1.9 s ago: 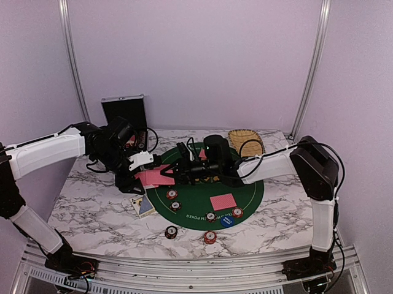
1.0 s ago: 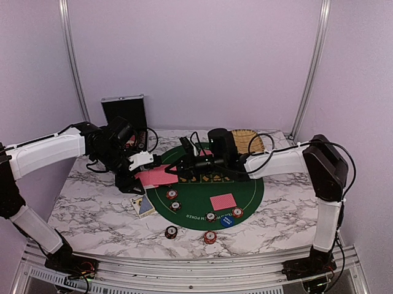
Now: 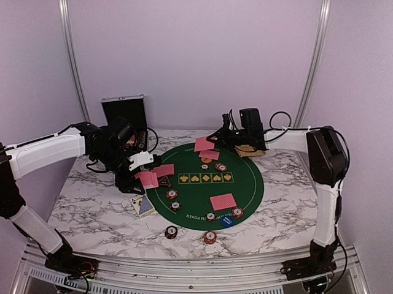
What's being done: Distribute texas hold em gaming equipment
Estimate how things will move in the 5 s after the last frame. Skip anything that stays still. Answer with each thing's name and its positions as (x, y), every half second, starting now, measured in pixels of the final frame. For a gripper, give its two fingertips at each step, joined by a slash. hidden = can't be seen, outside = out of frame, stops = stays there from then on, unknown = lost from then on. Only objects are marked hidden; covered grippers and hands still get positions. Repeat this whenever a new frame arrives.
red-backed playing card: (204, 144) (208, 153) (206, 152) (202, 153) (201, 153) (201, 153) (201, 153) (201, 153) (201, 153) hidden hidden
robot's right gripper: (207, 140)/(207, 140) (212, 150)/(212, 150) (213, 148)/(215, 149) (215, 145)/(224, 150) (200, 154)/(212, 161) (164, 175)/(175, 184) (149, 176)/(158, 186) (138, 179)/(147, 189) (133, 181)/(142, 192) (138, 182)/(147, 191) (143, 181)/(151, 189)

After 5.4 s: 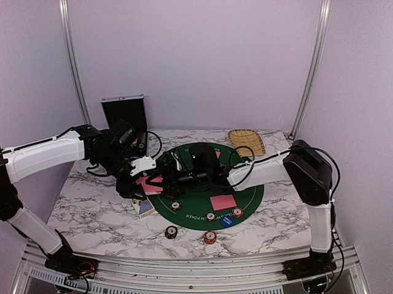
red-backed playing card: (151, 184) (152, 184) (151, 184) (151, 184) (152, 186) (152, 185) (152, 184) (152, 184) (152, 184) (152, 183) (161, 183)
robot's right gripper: (147, 182)/(154, 189) (152, 183)/(157, 188) (148, 181)/(157, 190) (143, 181)/(152, 190) (149, 183)/(156, 191) (153, 184)/(158, 188) (158, 185)/(162, 188) (161, 185)/(164, 188) (159, 182)/(162, 185) (158, 181)/(159, 183) (165, 185)/(165, 185)

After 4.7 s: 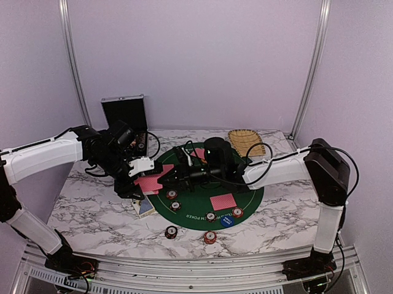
red-backed playing card: (152, 183) (167, 184) (211, 183) (226, 196) (229, 199) stops
robot's right gripper: (158, 182)/(158, 182) (178, 184)/(178, 184) (221, 182)/(221, 182) (235, 195)/(235, 195) (237, 199)/(237, 199) (238, 200)/(245, 202) (230, 178)/(249, 184) (202, 168)/(219, 177) (158, 181)/(172, 192) (144, 179)/(155, 192) (134, 181)/(144, 196)

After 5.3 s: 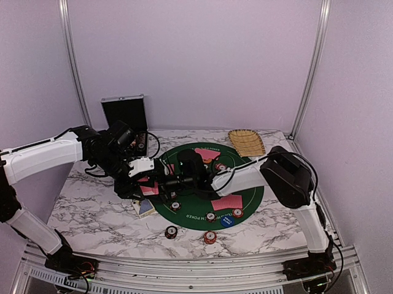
red-backed playing card: (146, 184) (148, 185) (149, 185) (149, 185) (149, 185) (149, 184) (149, 183) (149, 183) (149, 183) (166, 178) (184, 152)
robot's right gripper: (133, 183)/(143, 197) (141, 183)/(149, 194) (147, 183)/(153, 192) (151, 185)/(156, 192) (155, 184)/(161, 191) (157, 184)/(161, 190) (156, 183)/(159, 188) (151, 182)/(153, 185) (155, 185)/(155, 185) (174, 181)/(174, 181) (189, 157)/(189, 157)

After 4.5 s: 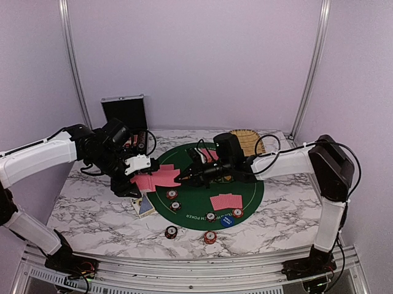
red-backed playing card: (166, 178) (185, 152) hidden hidden hidden hidden (186, 181) stops
robot's right gripper: (176, 181)/(176, 181) (190, 155)/(190, 155) (197, 160)/(198, 160) (194, 171)/(194, 171) (189, 181)/(189, 181) (188, 191)/(191, 180) (192, 176)/(201, 164) (188, 156)/(206, 151) (180, 159)/(194, 161) (173, 173)/(185, 175) (176, 175)/(188, 177)

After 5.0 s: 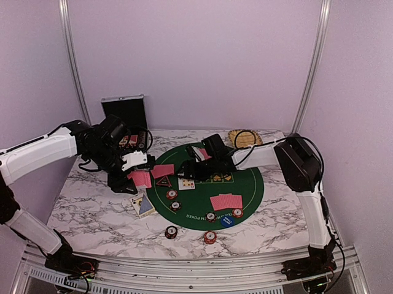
robot's right gripper: (176, 175)/(188, 177) (184, 174)/(195, 174) (181, 180)/(197, 176) (184, 180)/(200, 174) (188, 181)/(204, 175) (173, 164)/(187, 171) (158, 173)/(168, 184) (147, 173)/(155, 185) (137, 173)/(145, 186) (135, 177)/(144, 188) (145, 177)/(153, 187)

